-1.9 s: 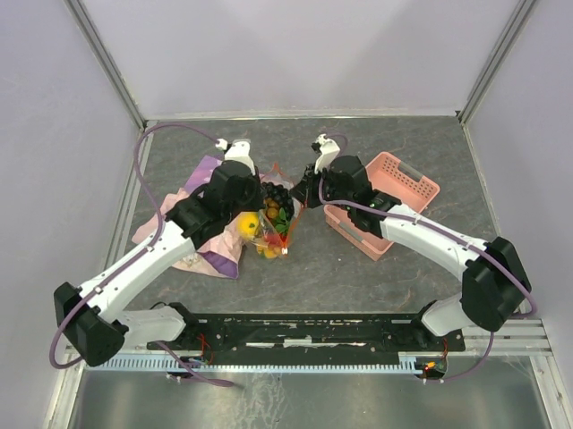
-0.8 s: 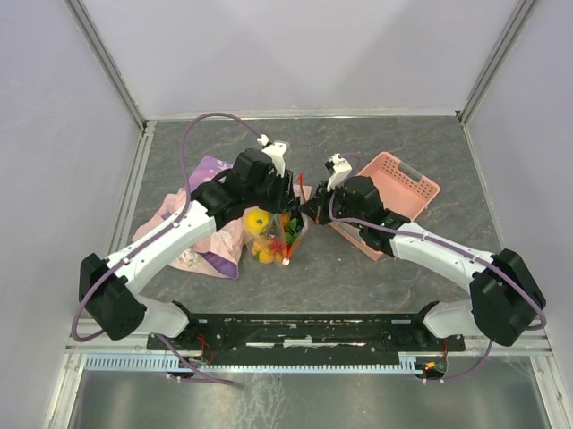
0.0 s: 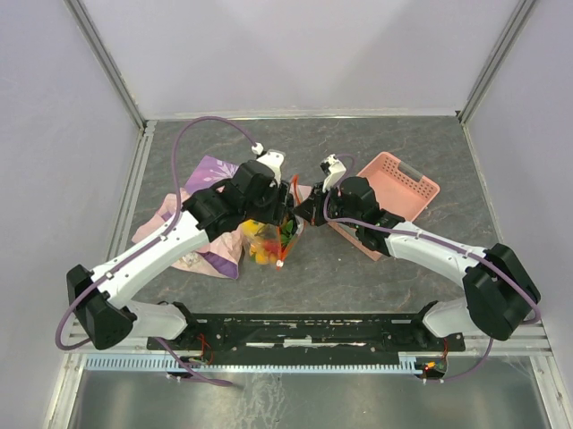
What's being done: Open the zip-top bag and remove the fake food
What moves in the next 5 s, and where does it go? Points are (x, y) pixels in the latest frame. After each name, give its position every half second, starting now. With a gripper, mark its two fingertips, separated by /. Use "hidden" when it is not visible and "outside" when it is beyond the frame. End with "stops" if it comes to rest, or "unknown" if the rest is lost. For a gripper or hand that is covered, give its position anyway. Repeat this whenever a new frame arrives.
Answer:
clear zip-top bag with orange zipper: (272, 227) (272, 227) (276, 228) (279, 229) (281, 230) (279, 232) (279, 234) (278, 235) (276, 235) (273, 236) (272, 239)
robot's left gripper: (267, 206)/(285, 211) (273, 206)/(273, 206) (278, 200)/(278, 200) (288, 208)/(288, 208) (284, 209)/(284, 209) (285, 210)/(285, 210) stops
robot's right gripper: (294, 210)/(294, 210) (297, 211)/(297, 211) (309, 212)/(309, 211) (298, 216)/(310, 206) (290, 220)/(297, 211) (276, 226)/(280, 214) (273, 233)/(276, 220) (270, 242)/(272, 227) (264, 248)/(267, 227) (261, 241)/(265, 224) (266, 235)/(266, 235)

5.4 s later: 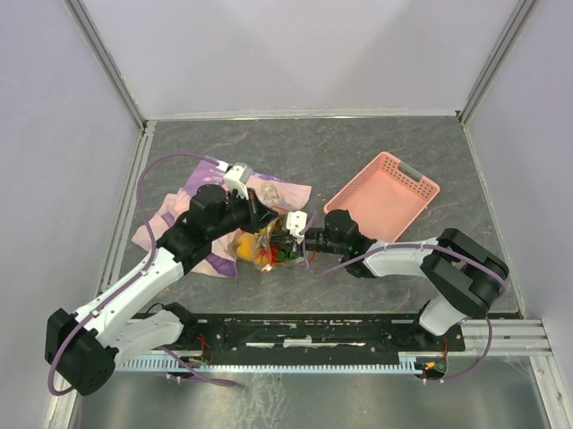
red cherry cluster with leaves: (273, 255) (282, 254) (286, 252) (285, 249) (284, 252) (284, 254) (281, 257) (278, 260) (281, 257) (287, 248) (285, 252)
robot's left gripper: (276, 212)/(276, 212) (267, 213)/(267, 213) (264, 218)/(264, 218) (267, 218)/(267, 218) (270, 222)/(270, 222) (272, 228)/(272, 228) (274, 229)/(274, 229) (274, 228)/(274, 228) (267, 227)/(267, 227) (267, 223)/(267, 223) (272, 222)/(272, 222)
robot's right gripper: (269, 239)/(269, 239) (278, 236)/(278, 236) (281, 233)/(281, 233) (281, 229)/(281, 229) (281, 231)/(281, 230) (280, 239)/(283, 225) (274, 243)/(278, 229) (270, 240)/(271, 237) (276, 235)/(276, 235) (285, 228)/(285, 228) (285, 212)/(285, 212)

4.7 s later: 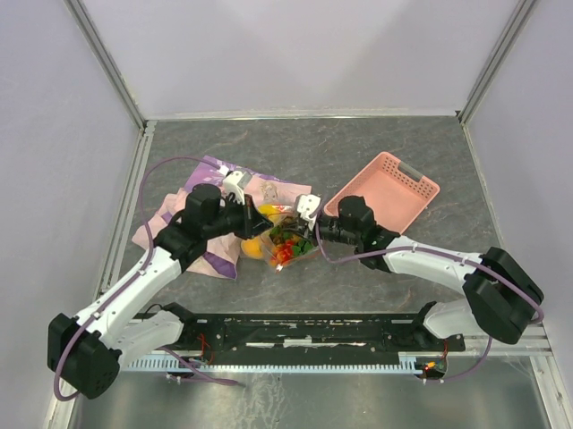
red cherry cluster with leaves: (286, 251) (285, 253) (284, 256) (282, 258) (279, 263) (278, 267) (278, 271) (281, 271) (284, 265) (288, 255) (298, 243)
robot's left gripper: (272, 223)/(272, 223) (271, 221)/(271, 221) (277, 219)/(277, 219) (279, 222)/(279, 222) (280, 228)/(280, 228) (280, 235)/(280, 235) (280, 241)/(280, 241) (279, 242)/(279, 242) (277, 244)/(277, 244) (275, 243)/(275, 243) (274, 238)/(274, 238)
robot's right gripper: (284, 225)/(284, 225) (286, 213)/(286, 213) (283, 225)/(285, 217) (292, 234)/(296, 210) (288, 260)/(287, 252) (283, 273)/(280, 255) (282, 280)/(277, 260) (288, 274)/(285, 263) (290, 266)/(289, 257) (295, 257)/(295, 248) (297, 251)/(297, 242)

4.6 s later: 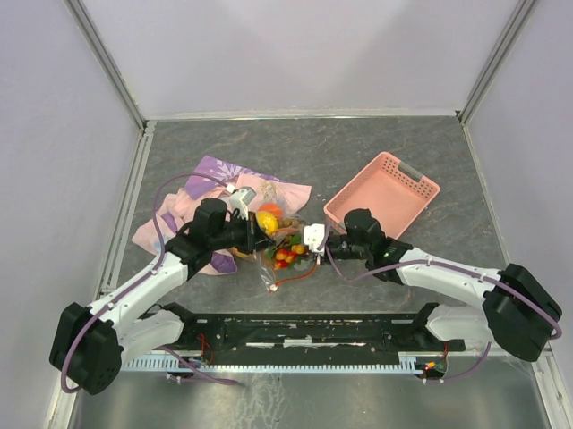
red cherry cluster with leaves: (290, 254) (301, 239) (312, 223) (332, 205) (363, 197) (380, 219) (386, 220) stops
robot's right gripper: (295, 255)/(295, 246) (299, 248)/(299, 238) (308, 233)/(310, 224) (333, 206)/(339, 199) (366, 190)/(374, 188) (378, 195)/(408, 201) (378, 192)/(408, 199) (365, 194)/(394, 197) (345, 199)/(372, 193) (320, 220)/(338, 206) (299, 256)/(311, 237)

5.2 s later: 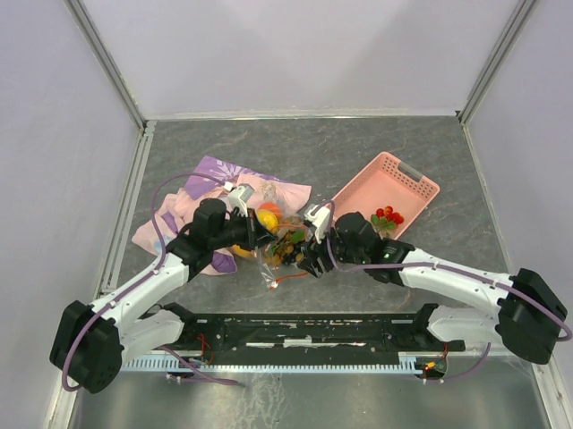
robot's right gripper: (298, 264)/(308, 248) (296, 263)/(307, 252) (292, 256)/(305, 248) (295, 260)/(307, 253) (294, 260)/(304, 254) (296, 261)/(302, 257) (300, 252)/(306, 247) (332, 215)/(339, 213) (353, 206)/(360, 206) (350, 206)/(374, 209) (346, 209)/(370, 210)

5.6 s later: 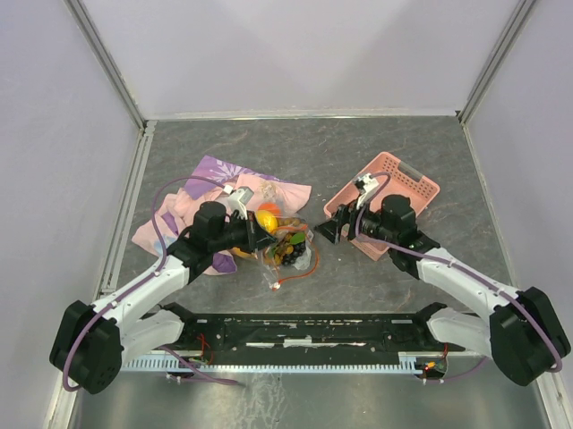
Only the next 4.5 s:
clear zip-top bag with orange zipper: (278, 244) (278, 244) (278, 244) (278, 244) (278, 245) (280, 248) (284, 249) (286, 246) stops
yellow-brown longan bunch with leaves: (286, 242) (286, 242) (286, 243) (285, 244) (284, 249) (285, 258) (292, 255) (295, 247) (294, 243) (299, 236)
robot's right gripper: (314, 227)/(330, 215) (297, 263)/(305, 233) (284, 265)/(287, 235) (278, 258)/(279, 241) (278, 248)/(278, 248) (282, 251)/(282, 251) (300, 241)/(300, 241) (302, 236)/(302, 236) (289, 222)/(289, 222) (305, 212)/(305, 212)

